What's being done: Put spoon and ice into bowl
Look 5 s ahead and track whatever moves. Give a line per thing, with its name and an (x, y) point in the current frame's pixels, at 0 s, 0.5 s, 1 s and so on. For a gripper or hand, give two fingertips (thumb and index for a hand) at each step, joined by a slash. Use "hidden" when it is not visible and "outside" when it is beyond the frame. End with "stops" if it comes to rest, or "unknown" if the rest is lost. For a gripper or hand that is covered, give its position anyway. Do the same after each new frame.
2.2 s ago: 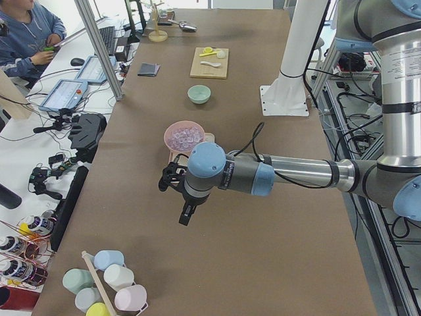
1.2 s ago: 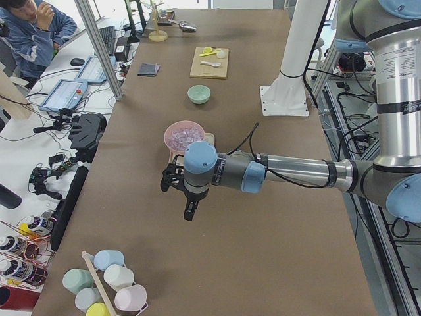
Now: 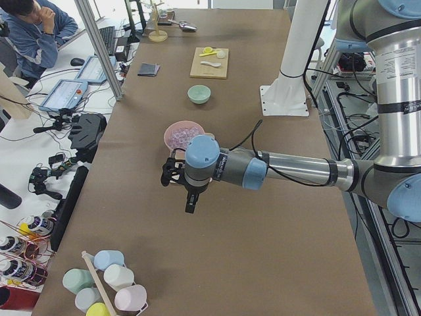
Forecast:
hand on the left: (41, 13)/(43, 8) (38, 14)/(39, 9) (35, 14)/(35, 10) (22, 14)/(22, 9) (21, 14)/(21, 9) (21, 14)/(21, 9) (20, 14)/(19, 10) (19, 14)/(17, 10) (18, 15)/(16, 11) (17, 15)/(15, 10) (21, 15)/(20, 10)
robot's left gripper: (190, 208)/(196, 186) (191, 203)/(197, 180) (184, 184)/(187, 162) (182, 160)/(185, 141) (182, 147)/(186, 130) (182, 140)/(187, 124) (184, 139)/(188, 124) stops
robot's right gripper: (199, 2)/outside (199, 3)/outside (199, 8)/(197, 4) (196, 20)/(195, 15) (199, 45)/(200, 40) (205, 57)/(206, 51) (208, 62)/(209, 56) (209, 63)/(209, 59) (209, 61)/(209, 61) (203, 66)/(203, 65) (192, 78)/(192, 78)

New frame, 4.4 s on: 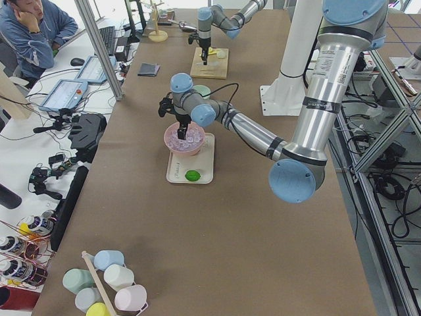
white spoon: (207, 64) hidden hidden hidden (195, 92) (195, 92) (195, 92) (195, 92) (195, 92) (195, 92) hidden
clear ice cube: (190, 140) (190, 140) (190, 140) (190, 140) (190, 140) (190, 140) (190, 140) (190, 140) (190, 140) (189, 135) (186, 123)
hand on the left: (16, 15)/(14, 11) (20, 15)/(20, 10) (24, 15)/(25, 9) (26, 14)/(26, 9) (25, 14)/(24, 9) (25, 14)/(24, 9) (25, 14)/(25, 9) (26, 15)/(25, 9) (25, 15)/(24, 10) (26, 15)/(25, 10) (28, 15)/(27, 9)
robot's left gripper: (183, 139)/(188, 124) (185, 139)/(190, 125) (186, 138)/(191, 125) (187, 139)/(192, 128) (187, 139)/(191, 130) (188, 139)/(192, 131) (189, 141)/(192, 134) (189, 142)/(192, 135) (190, 143)/(193, 136) (191, 139)/(193, 136) (187, 123)/(189, 120)
robot's right gripper: (204, 64)/(204, 64) (193, 77)/(194, 76) (190, 83)/(190, 83) (191, 86)/(192, 86) (189, 83)/(193, 81) (191, 64)/(198, 60) (195, 49)/(200, 44) (195, 41)/(200, 37) (195, 34)/(199, 30) (196, 30)/(199, 26) (195, 24)/(198, 20)

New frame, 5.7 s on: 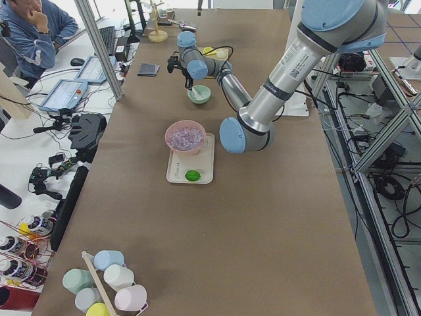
clear ice cube: (189, 89) (196, 91) hidden hidden hidden hidden (199, 97) stops
robot's left gripper: (190, 91)/(190, 88) (198, 90)/(199, 87) (192, 99)/(195, 87) (164, 142)/(171, 129) (162, 196)/(173, 178) (175, 224)/(186, 203) (176, 221)/(182, 199) (178, 219)/(187, 198) (174, 215)/(184, 194) (171, 219)/(181, 198) (172, 221)/(182, 200)

